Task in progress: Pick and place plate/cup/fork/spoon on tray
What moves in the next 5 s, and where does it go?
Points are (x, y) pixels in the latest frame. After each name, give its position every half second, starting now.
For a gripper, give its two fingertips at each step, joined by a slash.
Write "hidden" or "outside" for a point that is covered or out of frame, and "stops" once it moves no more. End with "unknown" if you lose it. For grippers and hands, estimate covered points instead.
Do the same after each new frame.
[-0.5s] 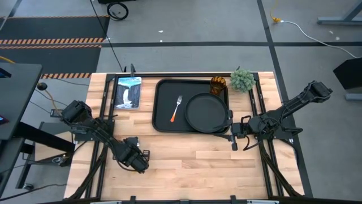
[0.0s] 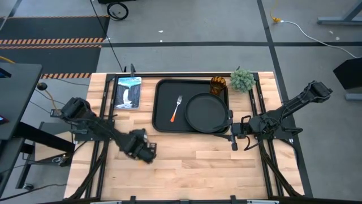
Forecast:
orange-handled spoon: (143, 152) (150, 136) (158, 120) (165, 107) stops
robot's left gripper: (141, 148)/(143, 148) (156, 123)/(158, 124) (165, 105)/(167, 105) (164, 108)/(167, 108) (165, 106)/(169, 108) (187, 102)/(187, 107) (192, 97)/(192, 102) (184, 110)/(184, 115) (166, 121)/(165, 126) (151, 125)/(149, 131) (144, 125)/(142, 130)
robot's right gripper: (214, 136)/(213, 129) (214, 136)/(213, 129) (214, 136)/(213, 129) (214, 136)/(213, 129) (214, 135)/(214, 129) (217, 128)/(217, 121) (223, 115)/(224, 109) (224, 117)/(224, 112) (226, 110)/(227, 106) stops

